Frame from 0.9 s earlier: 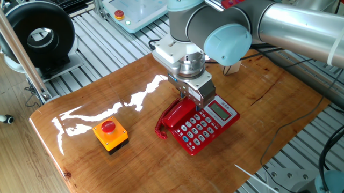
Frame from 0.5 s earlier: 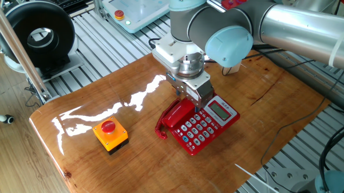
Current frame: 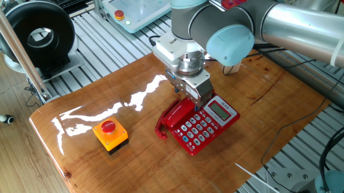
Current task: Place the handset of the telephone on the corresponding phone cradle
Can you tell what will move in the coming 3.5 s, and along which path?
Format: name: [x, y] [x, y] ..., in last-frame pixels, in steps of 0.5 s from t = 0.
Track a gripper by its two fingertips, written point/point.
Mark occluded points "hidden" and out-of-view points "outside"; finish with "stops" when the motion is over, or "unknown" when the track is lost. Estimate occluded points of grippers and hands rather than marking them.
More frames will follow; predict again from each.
gripper: [195, 108]/[177, 91] [194, 97]/[175, 81] [184, 79]/[175, 66] [164, 58]/[176, 49] [168, 51]/[184, 48] [176, 54]/[192, 50] [175, 57]/[191, 53] [173, 54]/[188, 49]

